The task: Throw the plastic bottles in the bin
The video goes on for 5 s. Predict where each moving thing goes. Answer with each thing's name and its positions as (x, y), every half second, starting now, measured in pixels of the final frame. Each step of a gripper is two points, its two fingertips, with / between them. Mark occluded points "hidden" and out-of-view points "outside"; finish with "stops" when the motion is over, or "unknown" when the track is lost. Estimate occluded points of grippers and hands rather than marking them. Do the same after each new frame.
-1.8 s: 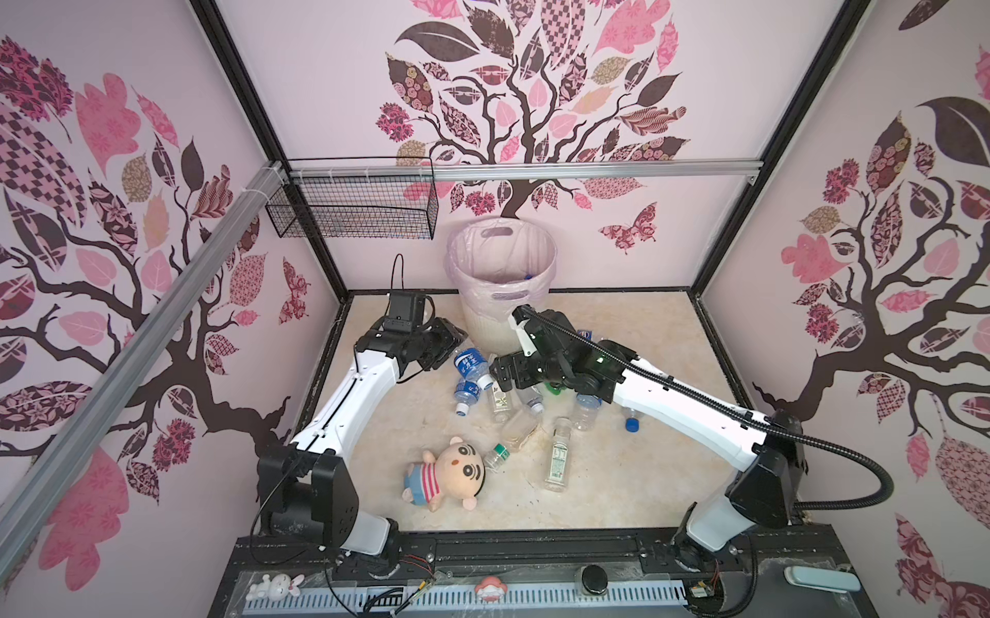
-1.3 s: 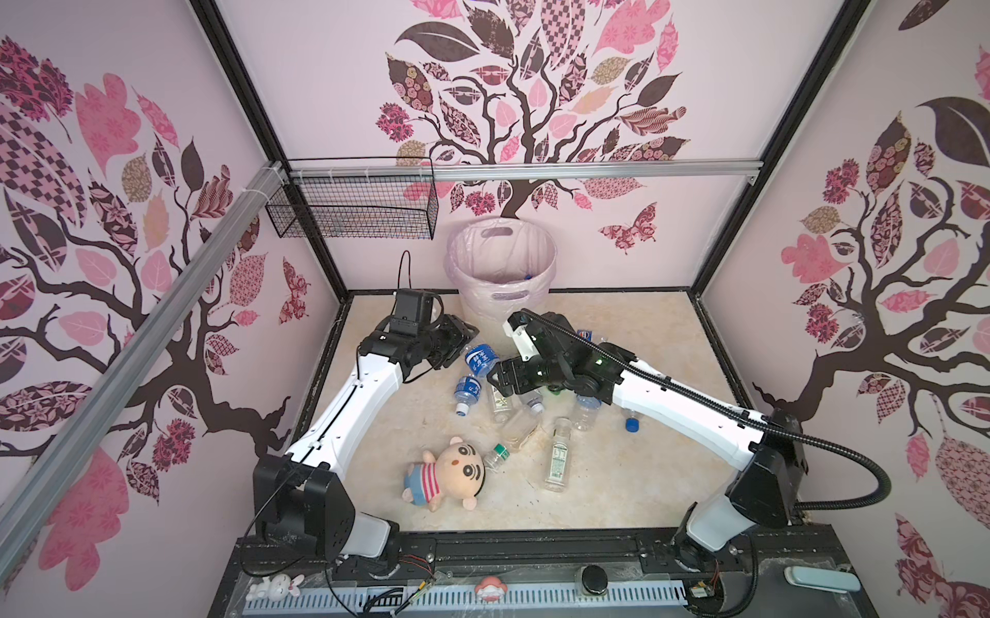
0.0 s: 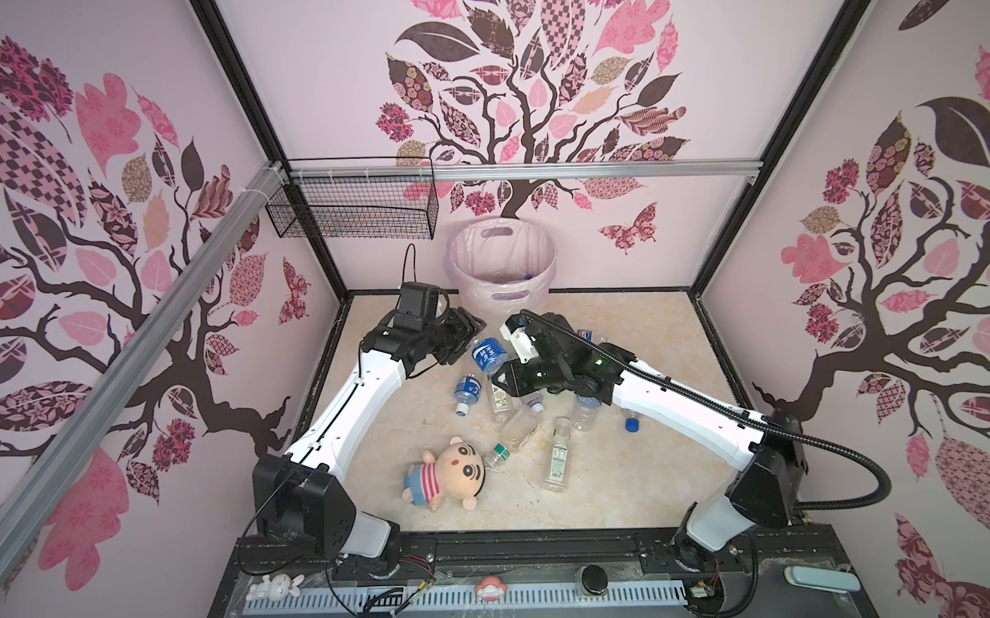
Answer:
clear bottle with blue label: (486, 351) (493, 339) (506, 282) (534, 169) (524, 197) hidden hidden hidden hidden hidden hidden
robot's left gripper: (470, 344)/(485, 324) (465, 340)/(489, 310) (462, 308)/(484, 273) (461, 292)/(477, 251) (450, 292)/(464, 250) (447, 313)/(463, 272) (460, 321)/(478, 282) (487, 358)/(511, 322) (514, 378)/(541, 348) stops
robot's right gripper: (494, 379)/(505, 376) (501, 372)/(512, 369) (514, 315)/(526, 312) (536, 207)/(552, 204) (523, 204)/(546, 201) (509, 229)/(552, 231) (560, 296)/(603, 299) (627, 367)/(668, 380) (617, 390)/(654, 404) (618, 396)/(642, 404) (622, 397)/(641, 404)

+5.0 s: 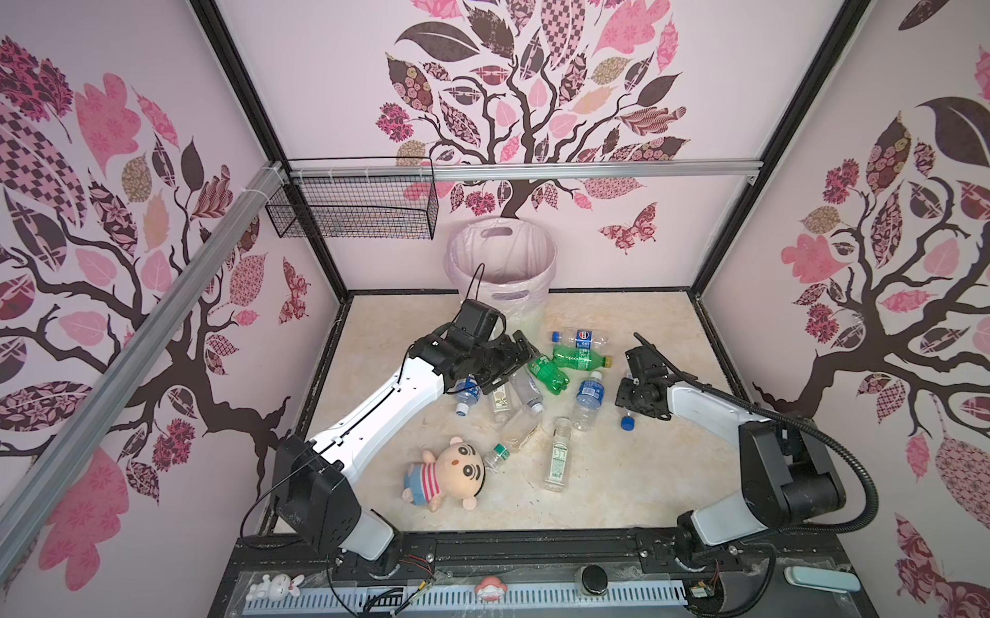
slim bottle with blue cap: (631, 397) (634, 379) (623, 349) (589, 312) (572, 309) (555, 306) (552, 306) (533, 289) (500, 235) (486, 162) (487, 147)
robot's left gripper: (508, 378)/(539, 354) (503, 373)/(535, 350) (509, 370)/(540, 349) (524, 364)/(553, 347) (530, 358)/(554, 346) (540, 346)/(553, 339) (543, 343)/(552, 338) (533, 336)/(543, 332) (500, 279)/(511, 274) (484, 201)/(496, 196) (492, 231)/(520, 219)
robot's right gripper: (621, 397)/(641, 404) (626, 376)/(644, 385) (612, 346)/(629, 355) (578, 310)/(593, 320) (544, 304)/(559, 314) (539, 303)/(554, 313) (537, 303)/(554, 314) (533, 292)/(565, 309) (552, 271)/(587, 284) (534, 288)/(576, 285) (536, 287)/(578, 284)

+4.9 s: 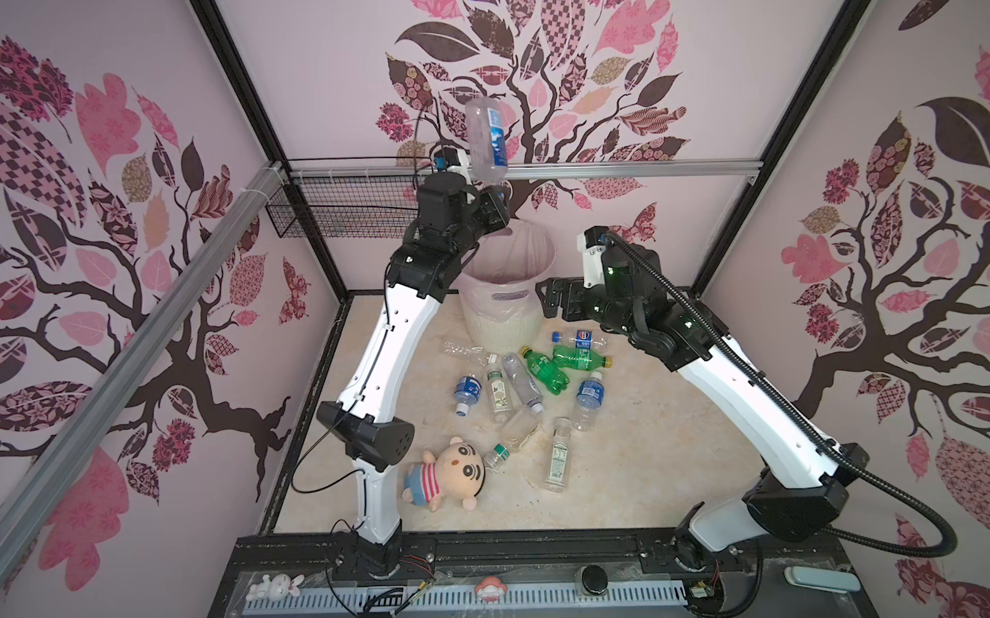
blue-label bottle with white cap: (469, 388) (469, 388) (469, 388) (469, 388) (469, 388) (469, 388) (469, 388) (470, 389) (470, 389) (473, 389) (487, 380)
robot's left gripper: (490, 196)/(505, 190) (482, 238)/(518, 221) (453, 252)/(493, 239) (424, 291)/(466, 278) (428, 379)/(467, 368) (443, 400)/(479, 393) (451, 394)/(484, 388) (458, 394)/(482, 390) (460, 394)/(480, 391) (460, 399)/(480, 396) (465, 383)/(484, 380)
robot's right gripper: (536, 287)/(578, 284) (536, 290)/(578, 287) (533, 291)/(573, 291) (524, 300)/(564, 300) (506, 335)/(546, 331) (504, 360)/(544, 356) (516, 360)/(557, 357) (527, 349)/(567, 350) (528, 351)/(567, 352) (525, 353)/(563, 355) (520, 345)/(556, 351)

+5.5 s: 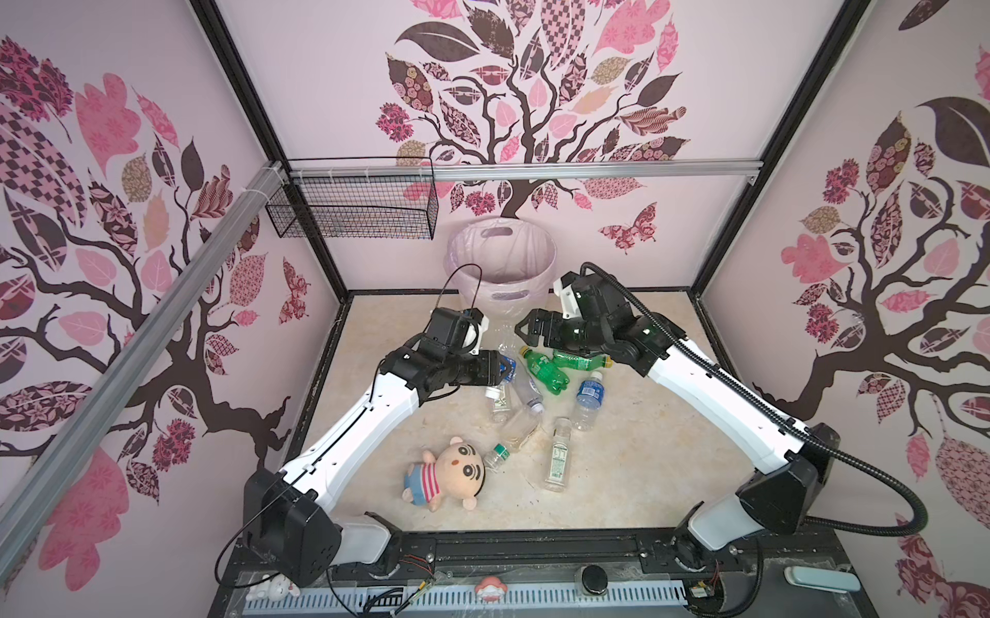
blue-label bottle with white cap: (504, 368) (515, 361) (524, 348) (532, 333) (546, 285) (582, 187) hidden hidden hidden hidden hidden
robot's left gripper: (490, 369)/(509, 369) (501, 357)/(520, 358) (512, 362)/(531, 364) (510, 359)/(532, 361) (493, 332)/(530, 332) (493, 283)/(534, 272) (475, 287)/(513, 271) (476, 295)/(514, 278) (476, 309)/(514, 293) (493, 323)/(530, 309) (493, 346)/(528, 331)
robot's right gripper: (516, 329)/(549, 338) (515, 326)/(546, 335) (514, 326)/(536, 335) (517, 324)/(534, 332) (545, 253)/(562, 261) (574, 161)/(596, 170) (536, 178)/(564, 187) (523, 202)/(555, 211) (538, 200)/(575, 210) (573, 279)/(613, 286) (569, 393)/(607, 402)

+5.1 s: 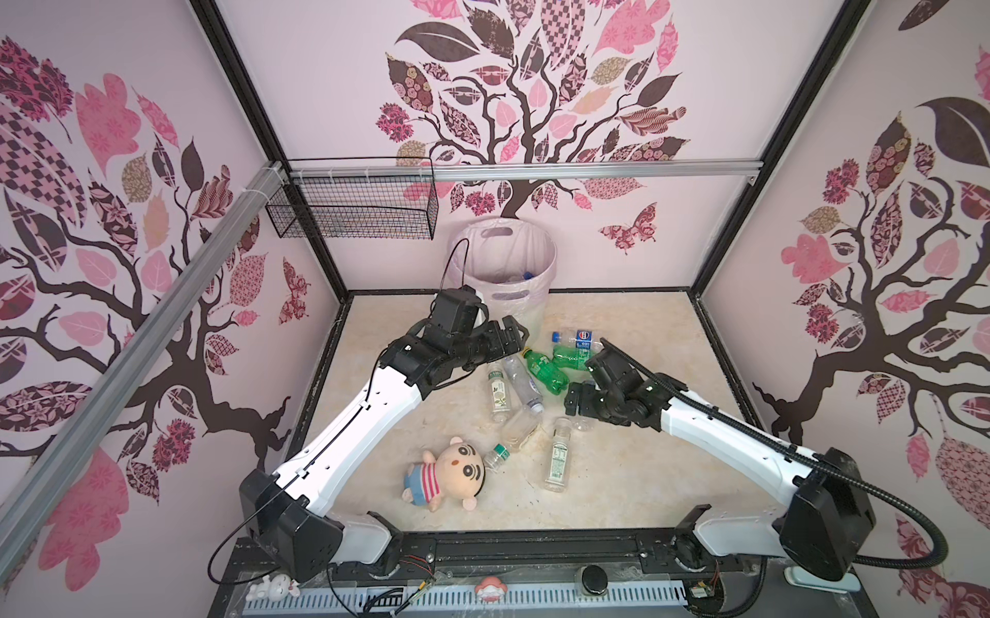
square bottle with green cap: (558, 456) (558, 456) (558, 454) (557, 452) (557, 450) (557, 392) (571, 316) (549, 282) (542, 274) (527, 272) (499, 264)
robot's left gripper: (493, 348)/(528, 334) (491, 360)/(525, 345) (490, 361)/(524, 345) (489, 364)/(523, 349) (487, 363)/(520, 347) (482, 356)/(515, 339) (508, 338)/(543, 327) (529, 317)/(562, 309) (524, 305)/(554, 297) (530, 301)/(549, 296) (503, 295)/(523, 288)
robot's right gripper: (566, 401)/(604, 409) (557, 421)/(589, 429) (543, 445)/(575, 449) (546, 451)/(570, 454) (542, 443)/(563, 445) (544, 387)/(564, 389) (561, 299)/(579, 307) (539, 265)/(555, 275) (533, 261)/(548, 272) (530, 264)/(546, 275) (535, 253)/(563, 273)

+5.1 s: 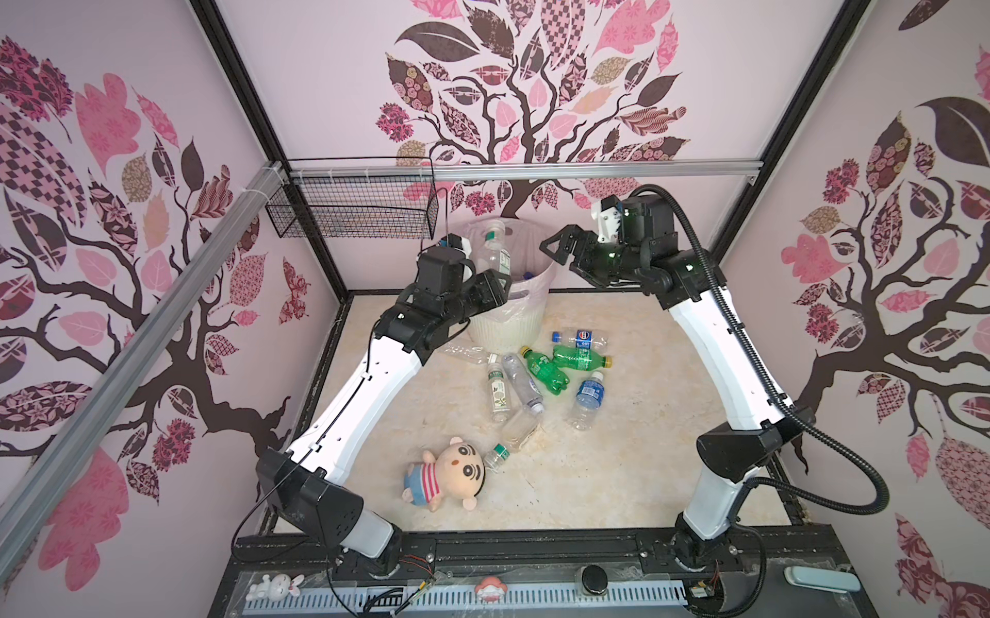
square bottle with green cap: (493, 263) (472, 176) (469, 151) hidden hidden hidden (486, 269) stops
robot's left gripper: (490, 288)/(510, 280) (466, 209)/(490, 202) (483, 209)/(507, 202) (485, 232)/(523, 222) (479, 241)/(517, 232) (438, 262)/(472, 242) (419, 333)/(434, 298) (438, 362)/(448, 331) (445, 359)/(454, 332) (448, 358)/(455, 338) (448, 356)/(454, 341)
robot's right gripper: (540, 247)/(568, 266) (549, 246)/(583, 260) (547, 246)/(582, 257) (545, 248)/(580, 259) (541, 252)/(576, 263) (524, 265)/(561, 272) (496, 326)/(537, 316) (499, 349)/(540, 335) stops

